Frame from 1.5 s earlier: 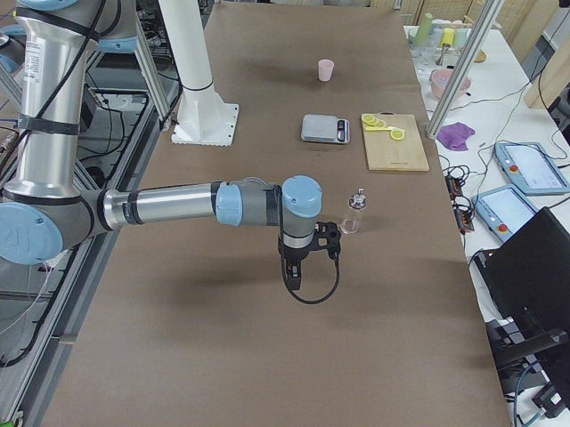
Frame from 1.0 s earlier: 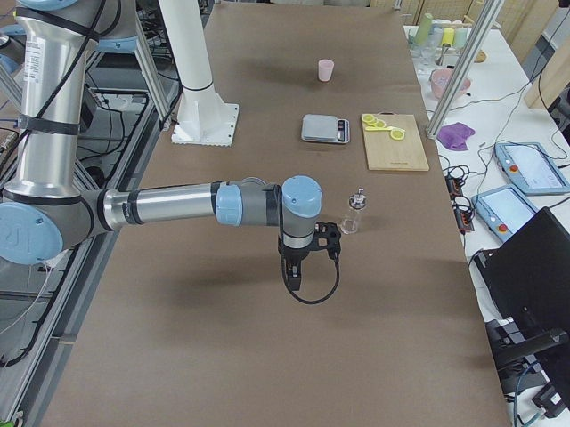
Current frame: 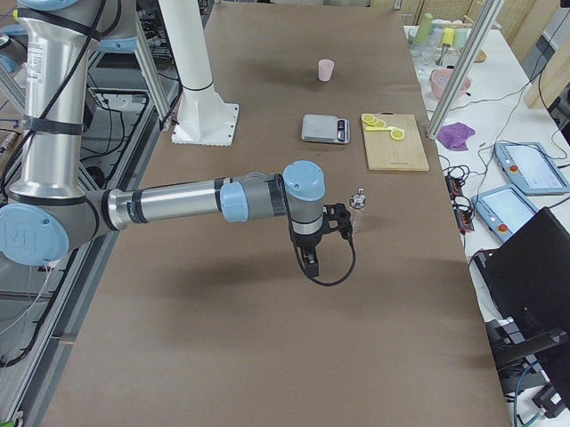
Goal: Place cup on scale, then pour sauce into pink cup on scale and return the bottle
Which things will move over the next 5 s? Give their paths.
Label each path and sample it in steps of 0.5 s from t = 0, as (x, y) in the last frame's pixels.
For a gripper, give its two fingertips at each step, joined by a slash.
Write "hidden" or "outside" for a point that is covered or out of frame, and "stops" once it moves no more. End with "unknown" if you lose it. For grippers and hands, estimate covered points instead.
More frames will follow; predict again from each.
left gripper: (313, 277)/(313, 271) (316, 276)/(315, 270) (318, 274)/(317, 269) (325, 263)/(324, 257) (331, 253)/(330, 247) (328, 254)/(327, 248) (325, 255)/(324, 250) stops
right gripper: outside outside outside outside outside (331, 24)/(331, 21) (329, 50)/(329, 47) (328, 57)/(328, 53) (327, 61)/(327, 57) (327, 64)/(327, 61) (331, 63)/(331, 61)

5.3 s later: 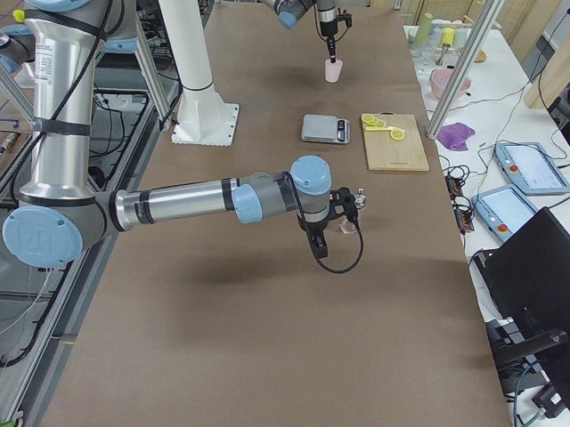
pink cup: (333, 70) (330, 84) (329, 96) (327, 108) (327, 113) stops
right gripper: (333, 63)/(333, 61) (330, 76)/(330, 73) (329, 88)/(329, 85) (327, 100)/(327, 97) (327, 105)/(327, 102) (326, 107)/(326, 104) (325, 108)/(325, 104) (324, 108)/(324, 105) (324, 108)/(323, 104) (325, 96)/(324, 92) (328, 76)/(328, 71)

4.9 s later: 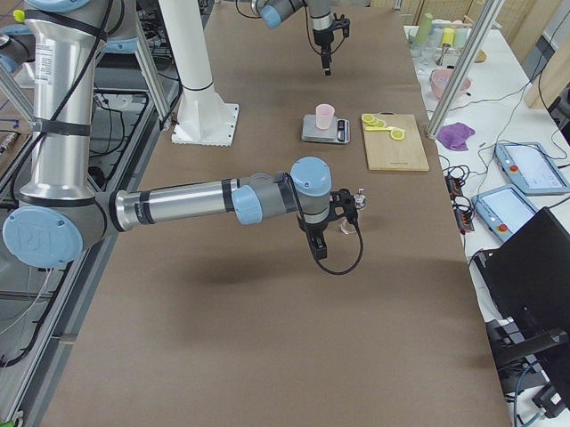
left gripper: (322, 259)/(322, 254) (320, 248)/(319, 242) (317, 237)/(316, 230) (314, 228)/(314, 220) (314, 225)/(314, 218) (314, 222)/(315, 216) (324, 227)/(324, 218) (332, 230)/(331, 220) (336, 230)/(336, 219) (340, 230)/(339, 219) (342, 230)/(341, 219)

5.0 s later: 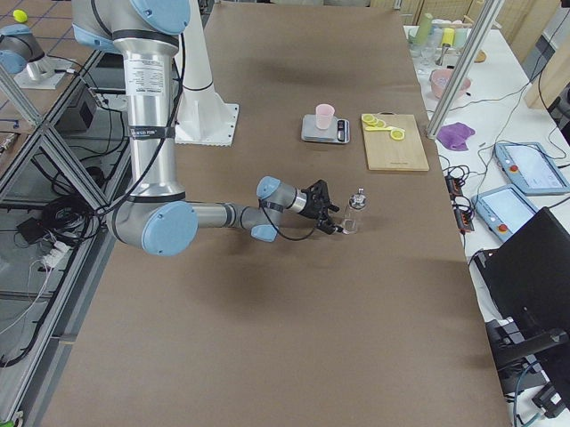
clear glass sauce bottle: (354, 213) (354, 213) (354, 213) (354, 213) (354, 213) (354, 212) (356, 208) (359, 204) (359, 198) (357, 191) (353, 178)
left gripper: (342, 230)/(341, 219) (345, 230)/(344, 219) (348, 230)/(347, 219) (351, 231)/(350, 219) (353, 231)/(352, 219) (356, 230)/(355, 219) (359, 226)/(357, 215) (362, 221)/(360, 211) (363, 215)/(360, 205) (361, 208)/(358, 198) (356, 195)/(355, 186)

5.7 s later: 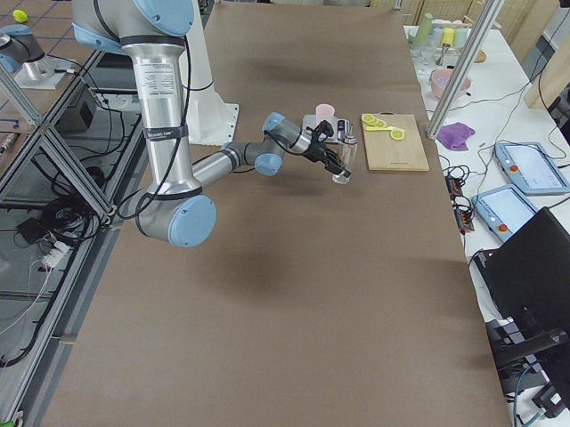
clear glass sauce bottle: (346, 158) (343, 150) (338, 142) (331, 137) (324, 131) (321, 127) (321, 126) (322, 124) (324, 121) (325, 127) (326, 129)
left gripper: (347, 176)/(350, 168) (342, 169)/(347, 163) (335, 161)/(342, 157) (326, 153)/(335, 150) (317, 146)/(328, 143) (313, 140)/(325, 137) (313, 136)/(326, 133) (313, 132)/(327, 129) (315, 129)/(329, 126) (316, 133)/(330, 131) (317, 133)/(331, 130)

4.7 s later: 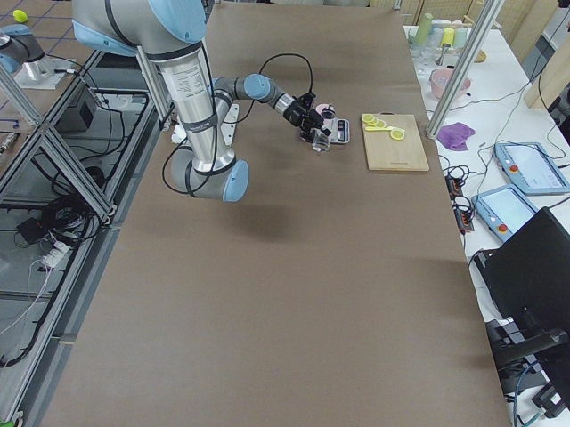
clear glass sauce bottle: (325, 130) (327, 127) (326, 128) (326, 128) (324, 126) (321, 123) (319, 121) (317, 120) (317, 117) stops
left gripper: (316, 135)/(330, 133) (318, 132)/(332, 129) (318, 132)/(332, 128) (317, 132)/(331, 128) (315, 130)/(330, 126) (312, 128)/(327, 123) (310, 128)/(324, 120) (308, 128)/(322, 118) (308, 126)/(322, 116) stops

